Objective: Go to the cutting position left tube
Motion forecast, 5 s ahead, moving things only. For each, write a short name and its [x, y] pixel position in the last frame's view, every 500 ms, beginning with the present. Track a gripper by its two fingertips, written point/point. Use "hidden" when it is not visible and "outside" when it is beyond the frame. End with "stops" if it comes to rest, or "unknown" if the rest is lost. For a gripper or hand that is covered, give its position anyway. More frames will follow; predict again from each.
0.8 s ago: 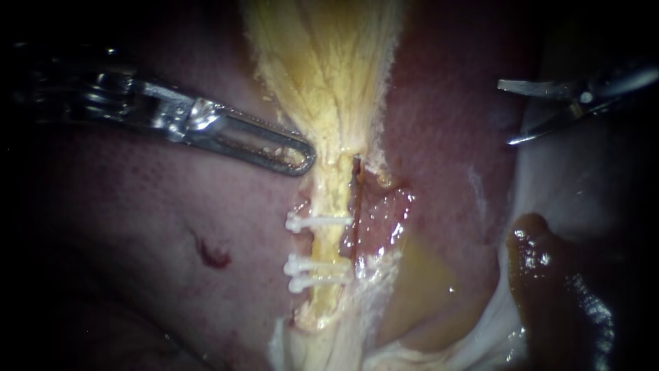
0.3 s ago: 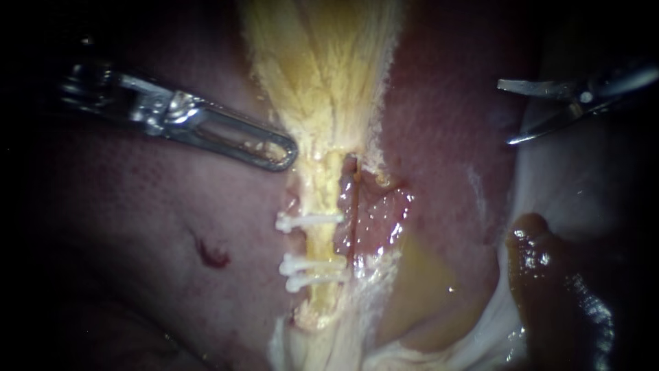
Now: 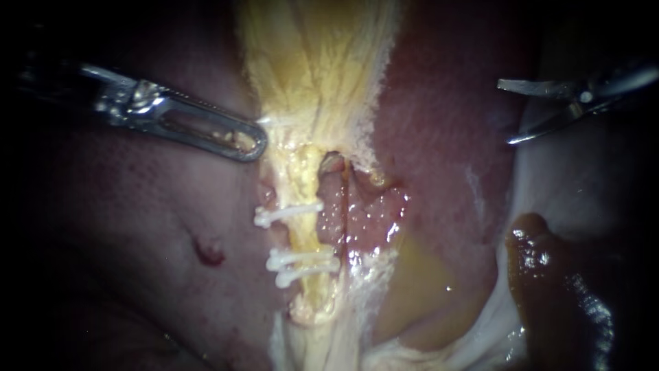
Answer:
yellowish tube with white clips: [303, 233] [289, 230] stops
left gripper: [265, 143]/[263, 147] [241, 138]/[239, 142] [242, 138]/[239, 142] [242, 138]/[240, 142] [243, 139]/[241, 143] [244, 140]/[242, 144] [245, 141]/[243, 145] [248, 142]/[246, 146] [252, 143]/[250, 147] [260, 144]/[258, 148] [265, 144]/[263, 148]
right gripper: [498, 83]/[508, 143] [496, 83]/[506, 143] [427, 136]/[433, 196] [366, 182]/[369, 242] [338, 198]/[340, 258] [321, 203]/[321, 261] [315, 198]/[322, 249] [302, 211]/[306, 264] [286, 222]/[287, 274] [261, 227]/[266, 278] [240, 230]/[251, 279]

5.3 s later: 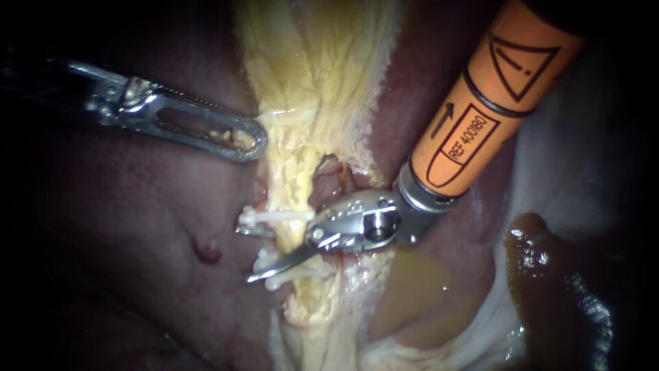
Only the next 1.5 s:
right gripper: [236, 231]/[246, 280] [228, 236]/[239, 289] [221, 241]/[233, 298] [216, 244]/[229, 303]

